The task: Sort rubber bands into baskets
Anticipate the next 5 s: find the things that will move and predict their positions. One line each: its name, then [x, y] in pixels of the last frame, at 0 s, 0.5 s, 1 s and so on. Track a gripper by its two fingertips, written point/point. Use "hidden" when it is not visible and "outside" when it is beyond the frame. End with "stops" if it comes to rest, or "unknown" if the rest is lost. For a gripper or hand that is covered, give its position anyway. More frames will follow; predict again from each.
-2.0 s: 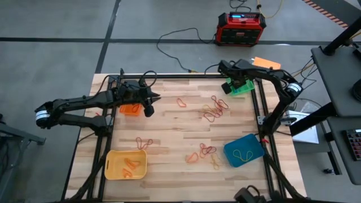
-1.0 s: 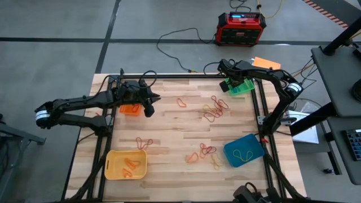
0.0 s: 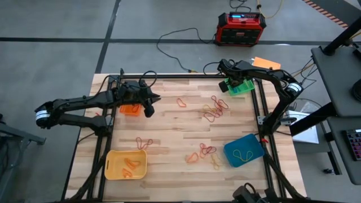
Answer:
red rubber band: [217, 103] [217, 103] [217, 103] [217, 103] [216, 103] [210, 100] [205, 97] [196, 98] [183, 106] [170, 109] [167, 108]
robot's left gripper: [160, 97]/[161, 98] [160, 97]/[161, 98] [160, 97]/[161, 98] [160, 96]/[161, 98] [161, 95]/[162, 97] [161, 95]/[161, 97] [163, 101]/[163, 102] [166, 105]/[166, 107] [167, 106]/[166, 114] [172, 107]/[172, 115] [172, 112]/[172, 112]
robot's right gripper: [235, 84]/[235, 84] [233, 85]/[235, 84] [231, 85]/[236, 83] [216, 95]/[219, 92] [212, 100]/[216, 97] [213, 105]/[216, 102] [212, 101]/[212, 101] [197, 100]/[197, 100] [180, 106]/[180, 106] [167, 107]/[167, 107] [167, 105]/[167, 105]

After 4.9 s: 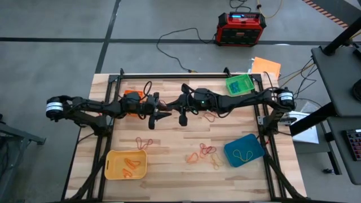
red rubber band: [167, 108] [168, 109] [164, 107] hidden hidden hidden [133, 104] hidden hidden [133, 103] [133, 103]
robot's left gripper: [172, 111]/[172, 114] [172, 111]/[172, 111] [167, 111]/[167, 111] [136, 98]/[136, 98] [128, 99]/[128, 99] [128, 102]/[128, 102] [126, 100]/[129, 102] [154, 102]/[155, 107] [157, 114]/[157, 119] [158, 110]/[158, 116] [159, 111]/[159, 116]
robot's right gripper: [167, 105]/[167, 105] [167, 103]/[168, 102] [171, 102]/[172, 97] [173, 99]/[175, 93] [174, 100]/[175, 94] [174, 100]/[176, 95] [175, 102]/[177, 96] [180, 102]/[183, 98] [179, 104]/[182, 99] [180, 107]/[183, 102] [181, 108]/[181, 107]

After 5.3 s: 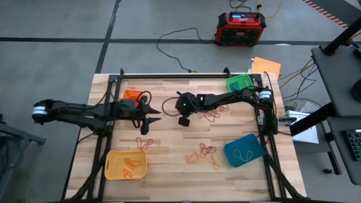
orange rubber band: hidden hidden hidden hidden hidden hidden [174, 121] [171, 126] [167, 133] hidden hidden
robot's left gripper: [161, 114]/[161, 118] [166, 118]/[166, 123] [166, 117]/[166, 122] [166, 117]/[166, 122] [166, 117]/[166, 122] [169, 119]/[169, 124] [172, 118]/[172, 125] [173, 122]/[173, 124] [168, 130]/[168, 130] [142, 150]/[142, 150] [123, 162]/[123, 162]
robot's right gripper: [179, 111]/[179, 111] [178, 112]/[178, 112] [179, 108]/[180, 106] [180, 108]/[181, 106] [180, 109]/[180, 109] [176, 117]/[176, 117] [174, 122]/[174, 122] [173, 121]/[173, 121] [173, 126]/[173, 122] [176, 123]/[176, 117] [178, 124]/[178, 117]

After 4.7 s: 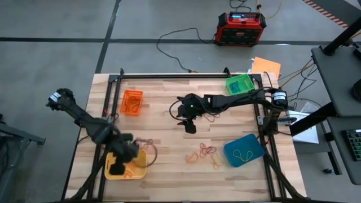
red rubber band: [143, 144] [143, 144] [143, 144] [143, 144] [143, 144] [143, 144] [143, 144] [145, 142] [155, 130] [162, 124] [162, 123]
robot's left gripper: [129, 161]/[129, 161] [119, 161]/[119, 162] [125, 158]/[125, 163] [143, 139]/[143, 141] [142, 110]/[142, 112] [139, 107]/[139, 109] [139, 109]/[140, 111] [140, 110]/[140, 112] [140, 112]/[141, 113] [145, 115]/[147, 119] [154, 117]/[156, 125]
robot's right gripper: [177, 124]/[177, 118] [178, 123]/[177, 116] [178, 122]/[178, 116] [178, 121]/[177, 115] [163, 132]/[162, 126] [151, 142]/[149, 136] [150, 148]/[147, 142] [152, 141]/[152, 140] [163, 129]/[163, 129] [166, 120]/[166, 120] [162, 120]/[162, 120]

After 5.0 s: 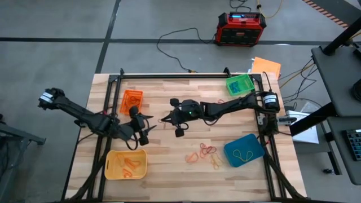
red rubber band: [162, 123] [159, 121] [160, 120] hidden hidden [132, 105] [132, 105] hidden hidden hidden hidden
robot's left gripper: [154, 117]/[156, 125] [160, 118]/[162, 125] [159, 120]/[159, 120] [149, 110]/[149, 110] [130, 92]/[130, 92] [130, 92]/[131, 93] [135, 95]/[139, 100] [157, 113]/[157, 120] [161, 111]/[160, 118] [163, 111]/[163, 118] [166, 108]/[166, 116]
robot's right gripper: [162, 120]/[162, 120] [158, 118]/[158, 118] [158, 116]/[158, 115] [162, 111]/[162, 105] [164, 109]/[165, 103] [166, 111]/[166, 104] [177, 116]/[178, 111] [209, 115]/[212, 109] [206, 111]/[210, 107] [207, 113]/[210, 109] [207, 115]/[210, 111]

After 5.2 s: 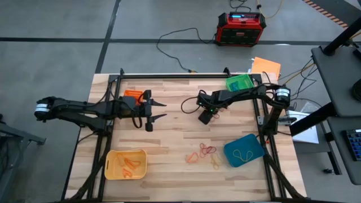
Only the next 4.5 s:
robot's right gripper: [207, 114]/[209, 111] [203, 109]/[206, 105] [204, 111]/[208, 106] [204, 109]/[206, 107] [204, 107]/[204, 107] [202, 99]/[202, 99] [203, 108]/[203, 108] [201, 112]/[203, 110] [200, 115]/[202, 112] [199, 113]/[199, 113]

